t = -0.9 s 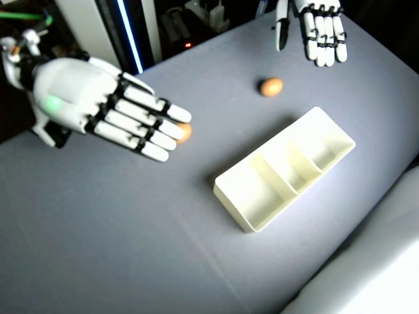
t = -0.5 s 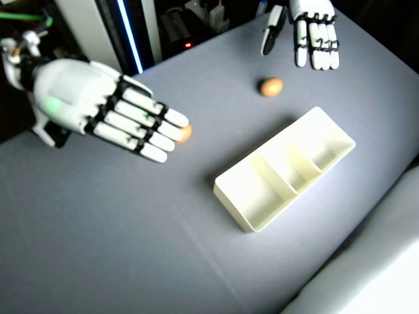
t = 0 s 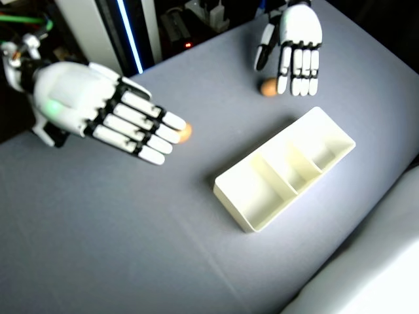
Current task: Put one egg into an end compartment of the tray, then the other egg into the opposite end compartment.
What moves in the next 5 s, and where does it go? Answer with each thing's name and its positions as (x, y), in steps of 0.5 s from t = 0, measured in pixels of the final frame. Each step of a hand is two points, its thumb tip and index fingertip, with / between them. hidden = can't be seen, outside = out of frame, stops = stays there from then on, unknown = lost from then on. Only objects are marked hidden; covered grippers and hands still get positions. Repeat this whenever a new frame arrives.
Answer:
brown egg: (271, 87) (271, 87) (283, 76) (311, 75) (322, 131) (311, 153) (311, 156) (315, 160) stops
left robot hand: (151, 97)/(185, 126) (149, 99)/(182, 127) (149, 97)/(182, 125) (149, 96)/(183, 123) (149, 96)/(182, 123) (149, 91)/(185, 114) (156, 102)/(196, 126) (168, 117)/(202, 136) (197, 125)/(225, 143) (237, 130)/(262, 153) (276, 134)/(299, 162)
right robot hand: (257, 69)/(280, 93) (255, 82)/(266, 107) (269, 77)/(276, 94) (292, 83)/(304, 95) (305, 116)/(336, 147) (296, 105)/(342, 139) (294, 69)/(330, 84) (295, 47)/(330, 51) (295, 43)/(332, 47) (295, 42)/(330, 48) (295, 42)/(329, 48)

